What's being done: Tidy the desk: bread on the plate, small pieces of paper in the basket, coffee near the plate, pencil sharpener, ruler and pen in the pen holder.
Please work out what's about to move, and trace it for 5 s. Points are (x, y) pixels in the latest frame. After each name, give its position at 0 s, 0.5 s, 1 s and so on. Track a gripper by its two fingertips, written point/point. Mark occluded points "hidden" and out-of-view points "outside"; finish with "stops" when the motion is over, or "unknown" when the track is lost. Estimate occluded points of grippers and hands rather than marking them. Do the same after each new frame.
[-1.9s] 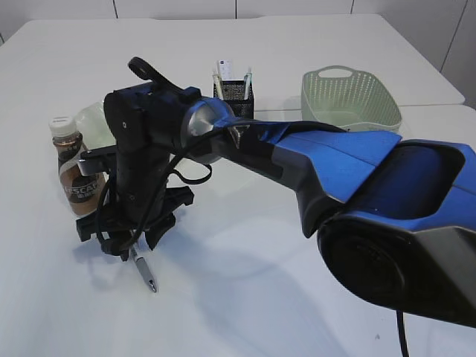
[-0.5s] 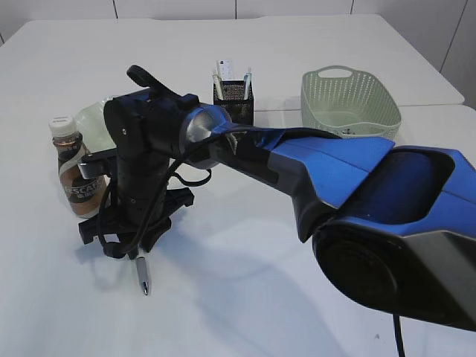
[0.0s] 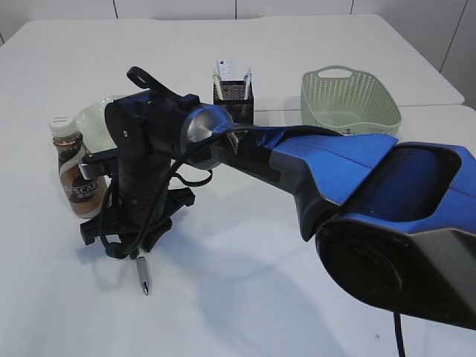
grey and white pen: (140, 254) (143, 249) (156, 230) (161, 200) (178, 157) (199, 106) (225, 75) (237, 41) (247, 27) (252, 30) (244, 31)
robot's right gripper: (134, 254)/(149, 248) (140, 249)/(148, 246) (157, 236)/(165, 234) (154, 197)/(162, 195) (174, 151)/(181, 148) (190, 102)/(198, 99) (220, 69)/(228, 66) (238, 36)/(245, 33) (237, 9)/(244, 6) (242, 21)/(249, 18) (242, 32)/(248, 29)

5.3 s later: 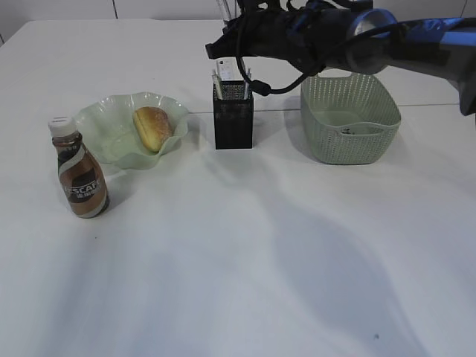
grey and white pen: (229, 30) (224, 34) (219, 38) (223, 40) (227, 48) (227, 55) (228, 94) (229, 107) stops
robot's right gripper: (233, 33)/(239, 31) (227, 20)/(233, 18) (221, 40)/(227, 38) (229, 47)/(234, 45) (230, 57)/(236, 55) (230, 62)/(236, 60) (229, 63)/(237, 59) (228, 65)/(244, 61) (260, 31)/(280, 28) (270, 89)/(287, 85) outside

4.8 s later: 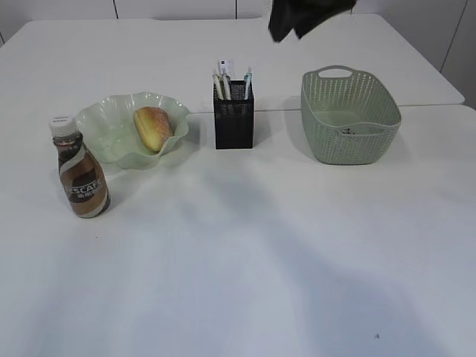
robot's right gripper: (279, 29)/(299, 26) outside outside outside outside outside outside outside outside stops

